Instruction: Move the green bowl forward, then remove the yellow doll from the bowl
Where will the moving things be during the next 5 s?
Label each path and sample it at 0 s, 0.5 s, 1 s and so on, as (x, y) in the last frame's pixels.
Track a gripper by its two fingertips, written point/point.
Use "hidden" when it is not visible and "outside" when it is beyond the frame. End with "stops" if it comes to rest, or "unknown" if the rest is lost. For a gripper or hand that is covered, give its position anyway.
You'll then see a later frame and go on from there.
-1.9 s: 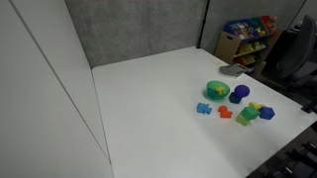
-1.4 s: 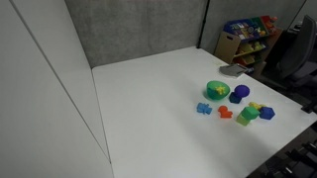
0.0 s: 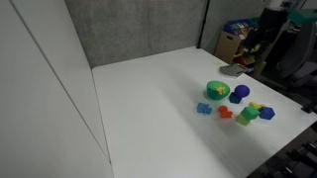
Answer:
green bowl: (218, 90) (218, 90) (218, 90) (218, 90) (218, 90) (218, 90) (218, 90) (219, 90) (220, 91) (221, 94) (218, 99)
yellow doll: (220, 90) (220, 90) (220, 90) (220, 90) (220, 90) (220, 90) (220, 90) (221, 90) (222, 91) (223, 93) (221, 98)
gripper: (259, 54)/(245, 58) (246, 64)/(232, 67) (242, 70)/(228, 72) (241, 70)/(227, 72) (233, 72)/(220, 74) (225, 81)/(214, 85) (220, 89)/(210, 94) (217, 94)/(211, 97) (214, 96)/(213, 96) (213, 98)/(213, 98) (212, 103)/(212, 103)

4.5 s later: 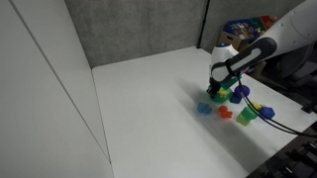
green bowl: (221, 93) (219, 99) (217, 104) (216, 108) stops
yellow doll: (223, 93) (221, 98) (219, 103) (219, 107) stops
light blue toy figure: (204, 109) (202, 110) (200, 111) stops
orange toy figure: (225, 112) (226, 116) (228, 119) (229, 123) stops
gripper: (213, 97)/(213, 98) (212, 102)/(212, 103) (210, 110)/(210, 110) (212, 114)/(211, 116) (216, 108)/(211, 115) (220, 94)/(212, 101) (222, 93)/(213, 100) (222, 99)/(214, 105) (222, 102)/(216, 106) (221, 103)/(218, 105) (220, 102)/(219, 103)

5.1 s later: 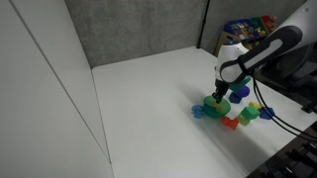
yellow doll: (218, 106) (214, 97) (208, 95) (202, 104) (200, 115) (201, 124) (197, 124) stops
gripper: (219, 102)/(218, 103) (216, 94)/(215, 94) (210, 89)/(209, 90) (204, 99)/(203, 100) (202, 110)/(202, 112) (204, 119)/(203, 121) (199, 120)/(198, 121) (198, 118)/(196, 121) (202, 111)/(194, 119) (208, 98)/(199, 106) (223, 87)/(212, 93)

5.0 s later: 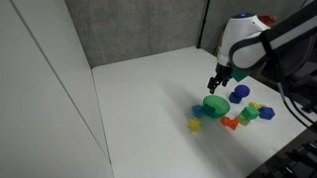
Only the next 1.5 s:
gripper: (223, 87)/(212, 93) (241, 78)/(229, 85) (257, 69)/(246, 75) (275, 52)/(263, 58)

